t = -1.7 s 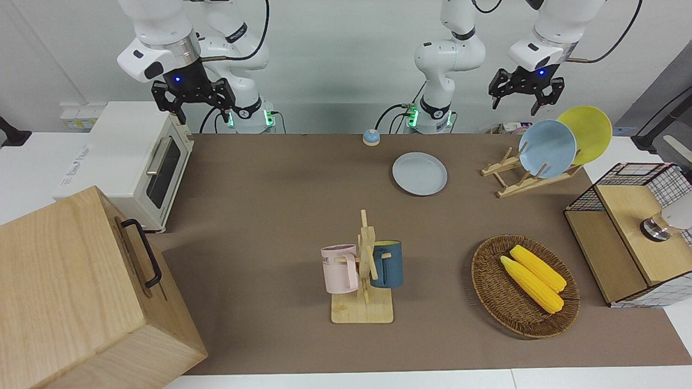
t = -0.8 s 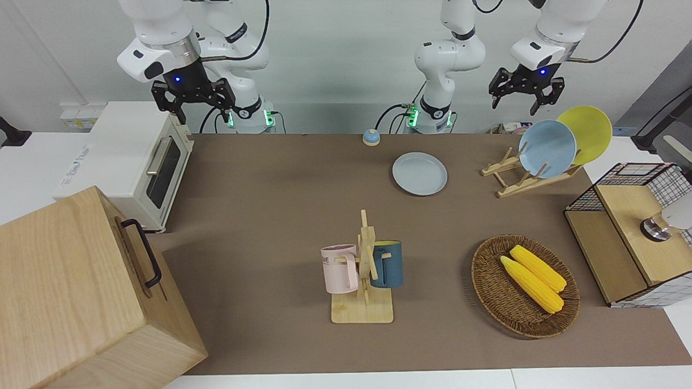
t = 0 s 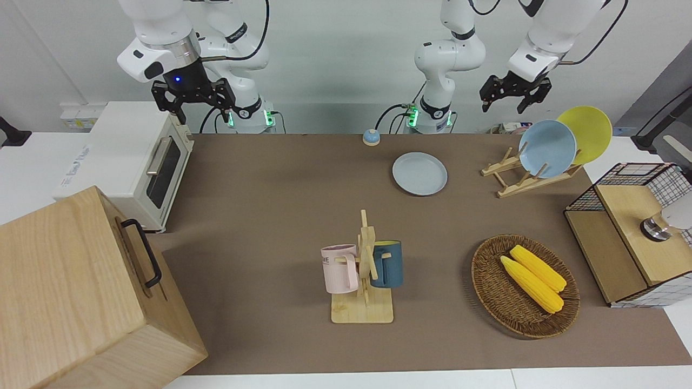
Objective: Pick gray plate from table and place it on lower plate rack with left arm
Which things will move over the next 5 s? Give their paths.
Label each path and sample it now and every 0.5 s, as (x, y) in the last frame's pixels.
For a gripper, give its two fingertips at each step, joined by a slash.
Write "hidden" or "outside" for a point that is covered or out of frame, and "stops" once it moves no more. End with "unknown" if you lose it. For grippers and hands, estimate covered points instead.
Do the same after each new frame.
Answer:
robot's left gripper: (485, 110)/(517, 111) (466, 123)/(496, 124) (451, 137)/(478, 138) (444, 147)/(470, 148) (440, 152)/(466, 154) (436, 159)/(461, 160) (432, 168)/(457, 169) (425, 172)/(449, 174) (431, 176)/(443, 176) stops

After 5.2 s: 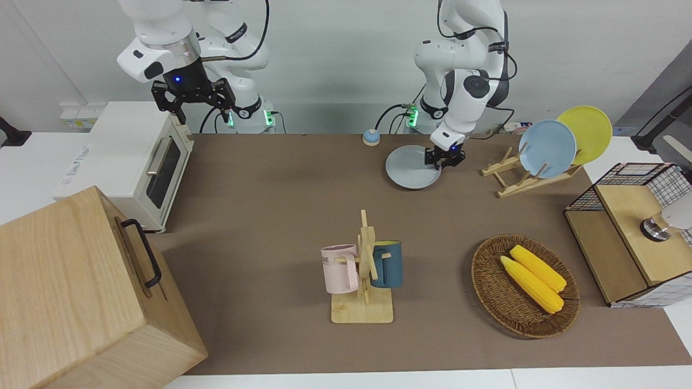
gray plate: (413, 168) (419, 159) (443, 147) (472, 137) (498, 131) (517, 125) (525, 121) (526, 125) (526, 135) (524, 148) (521, 155)
robot's left gripper: (437, 170)/(440, 170) (442, 162)/(445, 162) (467, 147)/(470, 147) (502, 132)/(505, 131) (532, 122)/(536, 121) (552, 108)/(556, 106) (552, 93)/(555, 90) (546, 98)/(549, 95) (546, 106)/(548, 103) (538, 121)/(540, 118) (536, 128)/(537, 125)

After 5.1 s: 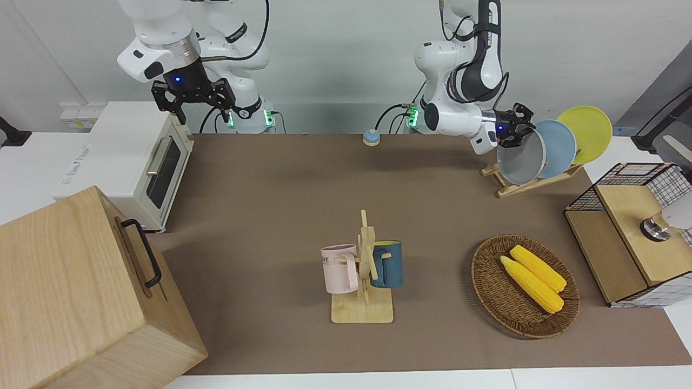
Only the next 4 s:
robot's left gripper: (534, 129)/(536, 126) (527, 136)/(528, 134) (525, 140)/(529, 130) (519, 147)/(531, 121) (524, 146)/(540, 118) (515, 130)/(541, 103) (490, 114)/(525, 100) (480, 96)/(517, 97) (479, 103)/(515, 105)

